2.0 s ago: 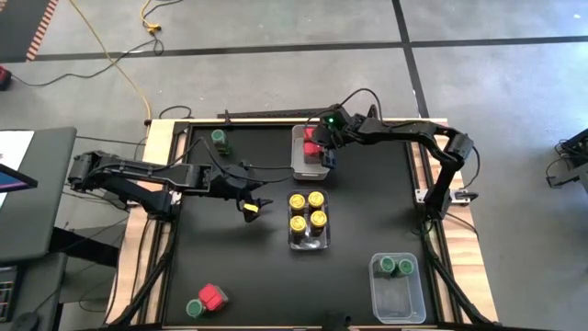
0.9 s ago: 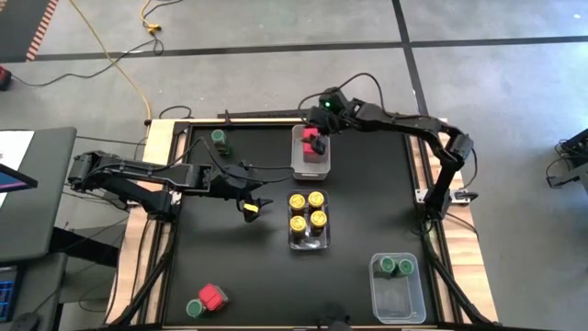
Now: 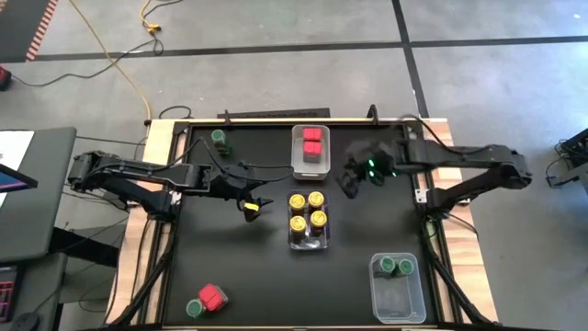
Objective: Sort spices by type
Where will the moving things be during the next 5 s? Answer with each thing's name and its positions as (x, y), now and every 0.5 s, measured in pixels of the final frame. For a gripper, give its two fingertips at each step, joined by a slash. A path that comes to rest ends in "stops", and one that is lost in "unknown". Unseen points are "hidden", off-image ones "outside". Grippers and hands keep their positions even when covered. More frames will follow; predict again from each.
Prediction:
robot's left gripper: (269, 184)/(273, 201) (268, 196)/(270, 213) (246, 199)/(253, 216) (239, 216)/(246, 232) (217, 246)/(226, 261) (211, 248)/(220, 264) (213, 247)/(219, 265) (214, 234)/(223, 250) (216, 233)/(225, 249) (218, 233)/(225, 251) (216, 224)/(225, 246)
robot's right gripper: (335, 180)/(344, 168) (360, 205)/(372, 195) (366, 227)/(376, 212) (375, 229)/(382, 214) (371, 220)/(377, 205) (368, 214)/(375, 200) (366, 214)/(373, 201) (364, 210)/(372, 197) stops

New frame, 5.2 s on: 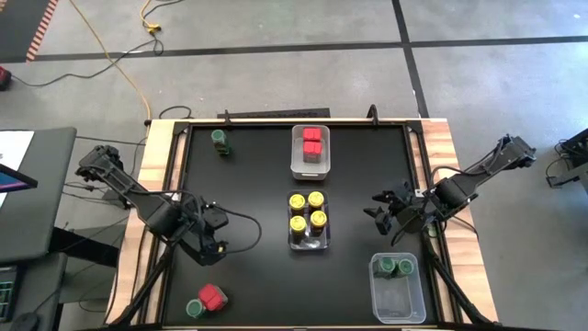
robot's left gripper: (217, 218)/(226, 243) (220, 219)/(223, 246) (221, 215)/(215, 242) (216, 265)/(201, 293) (219, 297)/(201, 325) (211, 305)/outside (208, 305)/(190, 329) (204, 304)/(187, 329) (202, 301)/(184, 324) (201, 303)/(185, 323) (199, 305)/(187, 320)
robot's right gripper: (364, 210)/(372, 198) (363, 209)/(373, 198) (361, 209)/(371, 201) (355, 215)/(366, 207) (357, 222)/(366, 211) (352, 222)/(361, 213) (347, 221)/(355, 213) stops

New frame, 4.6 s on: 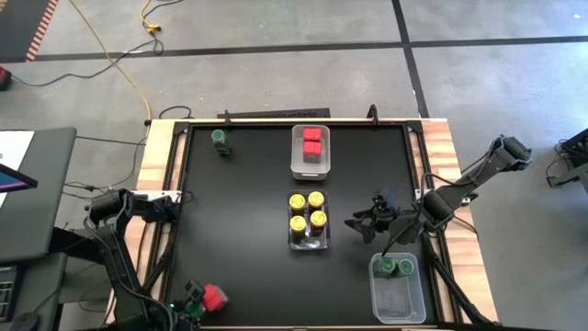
green-capped spice jar: (197, 308) (197, 308) (196, 307) (207, 287) (218, 268) (230, 248) hidden hidden hidden hidden hidden
robot's left gripper: (201, 303)/(185, 322) (199, 306)/(187, 320) (194, 305)/(184, 317) (190, 294)/(182, 308) (181, 266)/(176, 282) (221, 238)/(222, 253) (265, 255)/(266, 270) (294, 266)/(297, 280) (299, 262)/(303, 275) stops

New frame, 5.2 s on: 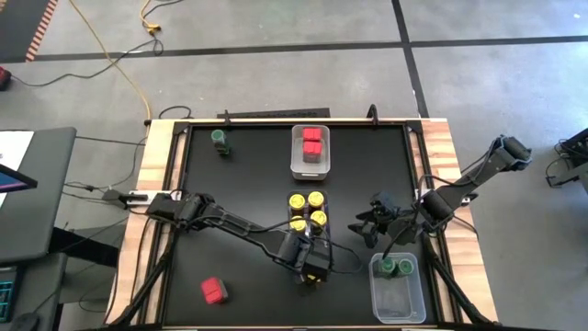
robot's left gripper: (300, 259)/(305, 273) (300, 257)/(308, 276) (299, 254)/(306, 273) (299, 254)/(306, 274) (298, 252)/(305, 272) (275, 244)/(275, 266) (281, 253)/(273, 274) (264, 257)/(256, 278) (242, 240)/(236, 259) (238, 237)/(232, 257) (239, 234)/(234, 254)
robot's right gripper: (348, 227)/(356, 217) (349, 228)/(356, 218) (349, 228)/(356, 218) (349, 228)/(357, 218) (349, 228)/(357, 217) (351, 227)/(359, 216) (344, 244)/(347, 229) (319, 255)/(321, 234) (289, 245)/(293, 224) (280, 236)/(287, 216) (281, 240)/(289, 214)

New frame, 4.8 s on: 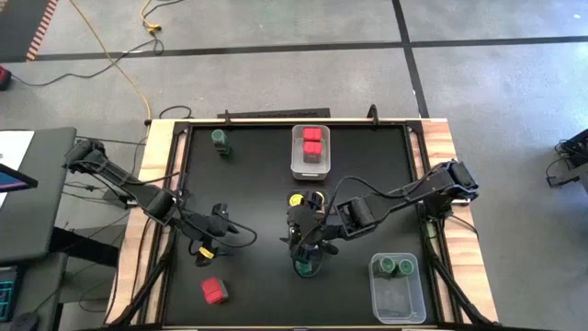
robot's right gripper: (281, 239)/(288, 213) (292, 261)/(290, 235) (296, 281)/(288, 259) (307, 277)/(299, 255) (306, 277)/(298, 255) (305, 277)/(300, 258) (304, 273)/(300, 260) (308, 275)/(305, 261) (364, 285)/(361, 268) (407, 301)/(404, 284) (410, 305)/(407, 290)

